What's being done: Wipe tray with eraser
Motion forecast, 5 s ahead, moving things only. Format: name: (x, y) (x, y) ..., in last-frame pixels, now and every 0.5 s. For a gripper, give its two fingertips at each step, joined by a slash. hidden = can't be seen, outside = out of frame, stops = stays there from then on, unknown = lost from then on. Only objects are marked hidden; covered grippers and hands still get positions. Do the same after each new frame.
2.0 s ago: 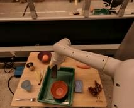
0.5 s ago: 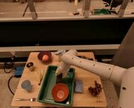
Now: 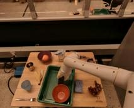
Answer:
black eraser: (61, 82) (62, 84) (61, 83) (60, 82) (58, 81) (57, 80) (56, 79) (58, 79) (60, 78) (62, 78) (61, 77)
robot's right gripper: (61, 79)/(60, 79) (61, 82)/(61, 82) (63, 80)/(63, 80) (58, 76)/(57, 76) (52, 75)/(52, 75) (52, 76)/(51, 76) (55, 76)/(55, 76) (61, 76)/(60, 76) (61, 79)/(60, 78) (62, 78)/(61, 78) (62, 73)/(62, 73)

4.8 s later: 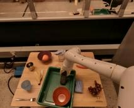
black eraser: (64, 78) (58, 77) (53, 78) (55, 81) (61, 79) (58, 76) (52, 76) (54, 78) (61, 80) (66, 76) (59, 75)
robot's right gripper: (63, 75)/(62, 75) (59, 73)/(58, 73) (51, 75)/(50, 75) (54, 78)/(53, 78) (61, 76)/(60, 76) (60, 71)/(59, 71) (51, 72)/(50, 72) (51, 76)/(50, 76) (59, 77)/(58, 77) (64, 73)/(63, 73) (57, 72)/(56, 72)

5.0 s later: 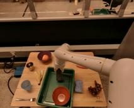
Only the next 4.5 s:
black eraser: (59, 75) (55, 78) (53, 80) (60, 78) (65, 76) (59, 76) (53, 80) (55, 81) (60, 79) (62, 77)
robot's right gripper: (57, 72)/(56, 72) (48, 75)/(47, 75) (50, 77)/(49, 78) (61, 76)/(60, 76) (64, 73)/(63, 73) (56, 73)/(56, 73) (48, 76)/(48, 76) (52, 80)/(51, 80) (60, 78)/(59, 78) (57, 74)/(56, 74)

